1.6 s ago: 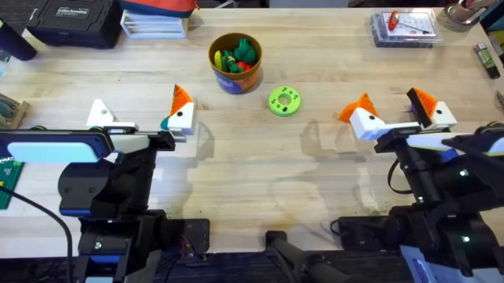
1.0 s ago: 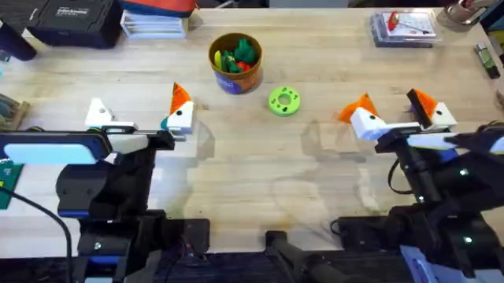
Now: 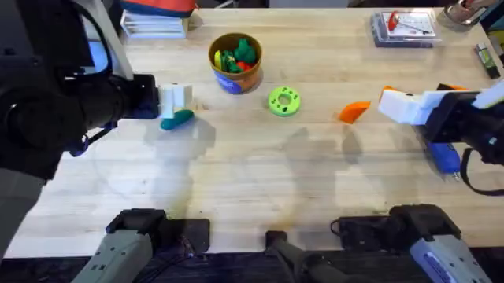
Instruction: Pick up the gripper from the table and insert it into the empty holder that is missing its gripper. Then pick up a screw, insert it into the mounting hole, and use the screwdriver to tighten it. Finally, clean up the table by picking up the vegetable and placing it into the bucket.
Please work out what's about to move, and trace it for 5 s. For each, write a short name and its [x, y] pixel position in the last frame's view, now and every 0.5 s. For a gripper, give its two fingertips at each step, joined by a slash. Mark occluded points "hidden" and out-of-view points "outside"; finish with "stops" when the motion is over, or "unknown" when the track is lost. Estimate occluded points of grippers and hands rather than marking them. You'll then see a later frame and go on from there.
left gripper: [130, 72]/[189, 91] [138, 52]/[207, 69] [146, 31]/[224, 47] [133, 35]/[226, 62] [129, 46]/[228, 81] [156, 87]/[232, 107] [166, 96]/[234, 116] [172, 97]/[239, 121] [176, 98]/[242, 125] [185, 102]/[247, 133] [189, 105]/[249, 136]
right gripper: [386, 87]/[439, 85] [386, 87]/[439, 85] [386, 87]/[439, 85] [386, 87]/[439, 85] [386, 87]/[439, 85] [386, 87]/[439, 85] [386, 87]/[439, 85] [386, 87]/[439, 85] [386, 87]/[439, 85] [386, 87]/[439, 85] [368, 99]/[408, 88]

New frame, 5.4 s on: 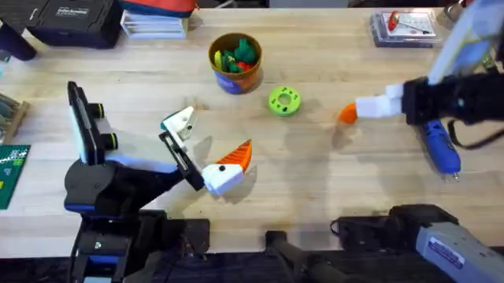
orange gripper finger piece: [354, 112] [354, 112] [354, 112] [356, 108] [356, 102] [333, 101] [295, 104] [257, 108] [227, 114] [214, 113] [206, 116]
right gripper: [354, 108]/[383, 90] [349, 124]/[373, 99] [346, 123]/[366, 103] [352, 112]/[359, 105] [350, 105]/[356, 99] [328, 102]/[333, 98] [294, 102]/[299, 104] [260, 102]/[265, 109] [234, 104]/[238, 116] [221, 103]/[225, 115] [214, 105]/[218, 119]

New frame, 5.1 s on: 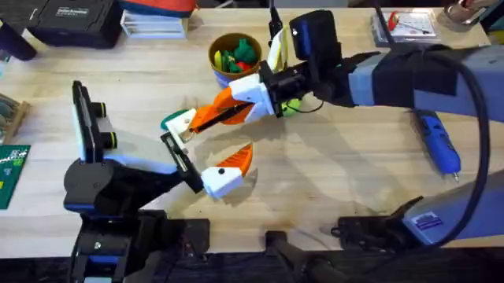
orange gripper finger piece: [205, 117] [196, 118] [193, 118] [190, 118] [188, 118] [188, 118] [190, 120] [201, 121] stops
left gripper: [195, 109]/[252, 142] [189, 107]/[247, 138] [187, 106]/[245, 135] [185, 105]/[244, 133] [183, 105]/[243, 130] [183, 105]/[243, 130] [187, 106]/[247, 134] [220, 106]/[252, 142] [224, 109]/[254, 145] stops
right gripper: [213, 105]/[217, 119] [203, 107]/[208, 120] [198, 106]/[203, 120] [194, 106]/[200, 119] [190, 105]/[196, 119] [189, 105]/[196, 119] [191, 103]/[200, 119] [192, 101]/[209, 119] [194, 108]/[211, 126] [198, 112]/[215, 127] [206, 108]/[220, 123]

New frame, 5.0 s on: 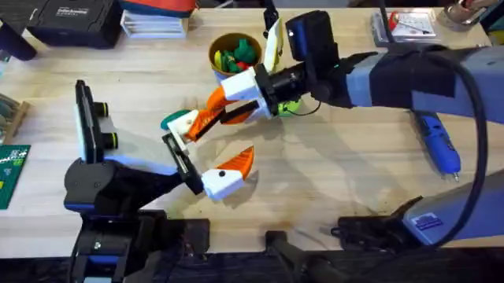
orange gripper finger piece: [203, 123] [203, 123] [203, 123] [198, 121] [192, 119] [186, 116] [182, 115] [181, 115] [185, 115] [191, 116] [200, 121]
left gripper: [225, 110]/[254, 145] [225, 110]/[254, 145] [224, 110]/[254, 145] [218, 107]/[251, 141] [211, 103]/[246, 134] [204, 100]/[241, 127] [198, 99]/[238, 121] [198, 98]/[238, 120] [203, 101]/[240, 123] [212, 105]/[243, 129] [223, 113]/[251, 143]
right gripper: [206, 108]/[220, 123] [205, 111]/[216, 123] [206, 112]/[213, 123] [202, 110]/[208, 120] [196, 106]/[201, 117] [190, 104]/[196, 116] [185, 103]/[192, 116] [181, 104]/[190, 117] [184, 101]/[198, 114] [192, 93]/[211, 107] [226, 80]/[247, 94]

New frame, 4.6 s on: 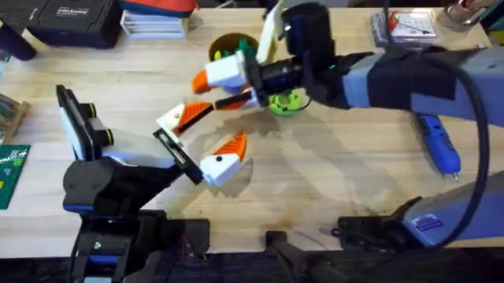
orange gripper finger piece: [192, 116] [202, 123] [209, 127] [210, 127] [210, 127] [210, 127] [210, 127] [210, 127] [210, 127] [213, 129] [215, 131]
left gripper: [213, 105]/[244, 130] [225, 115]/[252, 146] [233, 122]/[258, 157] [235, 123]/[258, 160] [235, 123]/[258, 160] [235, 123]/[258, 160] [235, 123]/[258, 160] [235, 123]/[258, 160] [235, 123]/[258, 160] [237, 125]/[259, 165] [240, 128]/[261, 172]
right gripper: [194, 92]/[214, 106] [234, 77]/[256, 91] [263, 73]/[287, 82] [272, 93]/[295, 87] [273, 112]/[291, 97] [278, 111]/[289, 101] [283, 110]/[288, 105] [282, 104]/[286, 100] [262, 85]/[266, 82] [233, 97]/[237, 94] [208, 116]/[212, 113]

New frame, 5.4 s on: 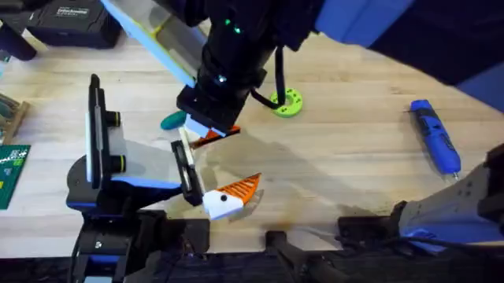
orange gripper finger piece: [215, 131] [215, 131] [215, 131] [215, 131] [215, 131] [215, 131] [215, 131] [215, 131] [218, 136] [223, 146] [228, 152]
small black screw: hidden hidden hidden hidden hidden hidden hidden [201, 129] [203, 134] [206, 144] [208, 151]
left gripper: [240, 130]/[261, 173] [240, 130]/[261, 173] [240, 130]/[261, 173] [240, 130]/[261, 173] [240, 130]/[261, 173] [240, 130]/[261, 173] [240, 130]/[261, 173] [240, 130]/[261, 173] [243, 135]/[258, 167] [247, 143]/[254, 157] [250, 149]/[251, 151]
right gripper: [200, 130]/[204, 127] [198, 128]/[202, 125] [199, 129]/[203, 126] [199, 130]/[203, 127] [197, 134]/[204, 124] [187, 149]/[211, 114] [194, 134]/[224, 96] [237, 133]/[267, 94] [272, 155]/[296, 114] [289, 157]/[311, 120] [295, 139]/[321, 108]

